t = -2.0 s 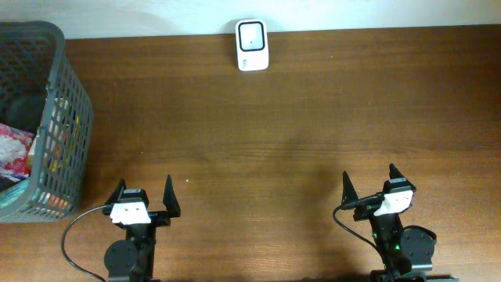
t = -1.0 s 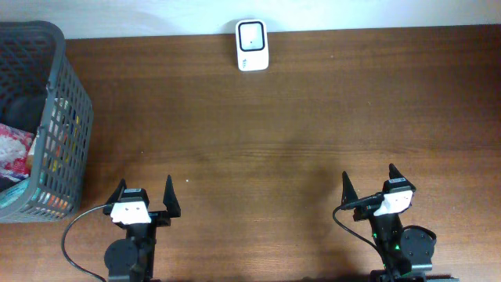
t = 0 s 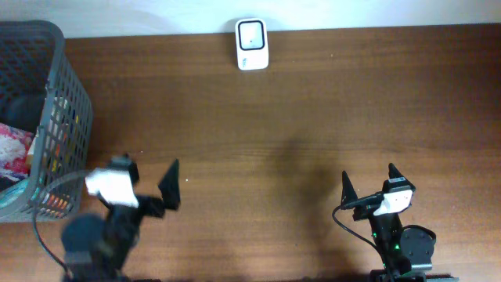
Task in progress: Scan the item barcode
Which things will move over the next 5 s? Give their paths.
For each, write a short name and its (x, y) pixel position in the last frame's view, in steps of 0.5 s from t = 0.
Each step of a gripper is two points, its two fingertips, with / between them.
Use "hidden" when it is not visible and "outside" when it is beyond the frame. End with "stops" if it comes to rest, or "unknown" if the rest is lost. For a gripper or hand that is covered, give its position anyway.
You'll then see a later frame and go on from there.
pink and purple packet: (9, 151) hidden (9, 151) (9, 151) (9, 151) (11, 152) (12, 147) (26, 119) (53, 78) (137, 74) (172, 105)
robot's left gripper: (128, 155)/(174, 161) (8, 67)/(81, 58) outside outside outside outside/(5, 134) outside outside outside (124, 70)/(124, 70) (155, 89)/(155, 89)

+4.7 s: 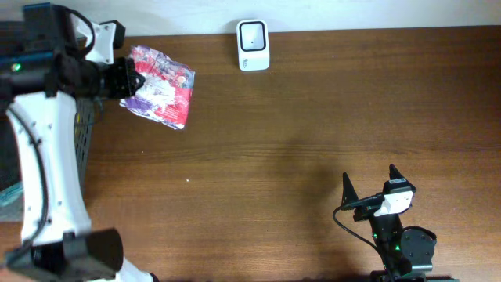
pink and purple packet: (158, 87) (180, 117) (184, 134) (179, 138) stops
white tube with gold cap: hidden (45, 132) (45, 132) (45, 132) (45, 132) (45, 132) (44, 131) (39, 125) (49, 118) (123, 95) (198, 72)
robot's left gripper: (142, 82)/(142, 82) (174, 104)/(174, 104) (157, 133)/(192, 121) (90, 92)/(141, 80) outside outside/(7, 101) (21, 143)/(54, 133) (42, 139)/(45, 138) (28, 127)/(32, 126) (1, 67)/(6, 66) (180, 79)/(183, 80)

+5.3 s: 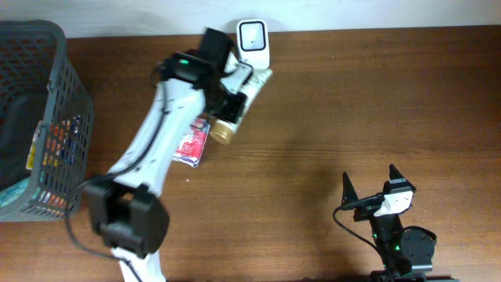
white tube with gold cap: (242, 106) (258, 128) (253, 140) stops
yellow and blue snack bag: (55, 144) (55, 144) (55, 144) hidden (55, 144) (55, 144) (55, 144) (52, 144) (39, 132) (44, 104) (99, 76)
robot's left gripper: (235, 113)/(238, 114) (250, 134)/(254, 135) (232, 128)/(250, 135) outside/(62, 65) outside outside/(28, 114) (22, 148)/(57, 132) (49, 140)/(57, 137) (49, 136)/(49, 136) outside (38, 53)/(38, 53)

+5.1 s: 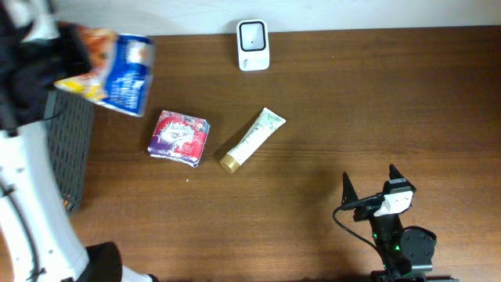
yellow and blue snack bag: (106, 72) (198, 102) (191, 132) (192, 132) (189, 125) (185, 132) (206, 143) (227, 150) (233, 143) (226, 128) (226, 128)
robot's left gripper: (73, 46)/(73, 46) (190, 87)/(190, 87) (175, 116)/(175, 116) (185, 112)/(185, 112) (169, 101)/(169, 101) (182, 107)/(182, 107) (189, 111)/(189, 111) (237, 130)/(237, 130) (226, 127)/(228, 128) (208, 118)/(237, 123) (86, 81)/(144, 86)

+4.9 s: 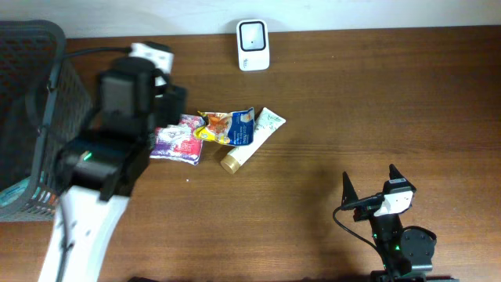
teal packet: (14, 193) hidden hidden (14, 193) hidden hidden hidden (19, 133) (16, 77) hidden (177, 133)
robot's left gripper: (115, 78)/(168, 88) outside/(36, 111) outside/(1, 127) outside/(21, 148) (5, 193)/(29, 160) (10, 199)/(33, 170) (24, 188)/(25, 187) (12, 133)/(13, 133) (20, 71)/(21, 71) (171, 86)/(171, 86) (179, 134)/(182, 135)

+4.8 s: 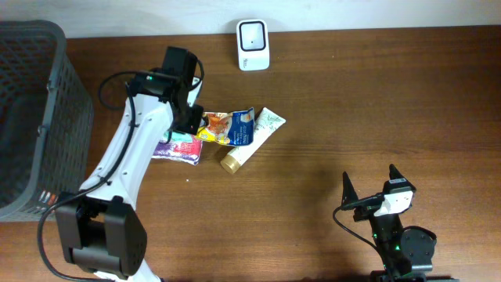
teal packet: (176, 129) (179, 139) stops
small orange and white packet: (53, 201) (53, 201) (53, 201) (53, 201) hidden hidden hidden hidden hidden hidden (99, 79)
robot's left gripper: (181, 124)/(181, 124) (157, 129)/(195, 139) (15, 71)/(83, 57) outside/(6, 136) (2, 176)/(37, 148) (12, 189)/(42, 162) (36, 207)/(64, 182) (49, 204)/(61, 194) (41, 187)/(41, 187) outside (89, 48)/(89, 48)

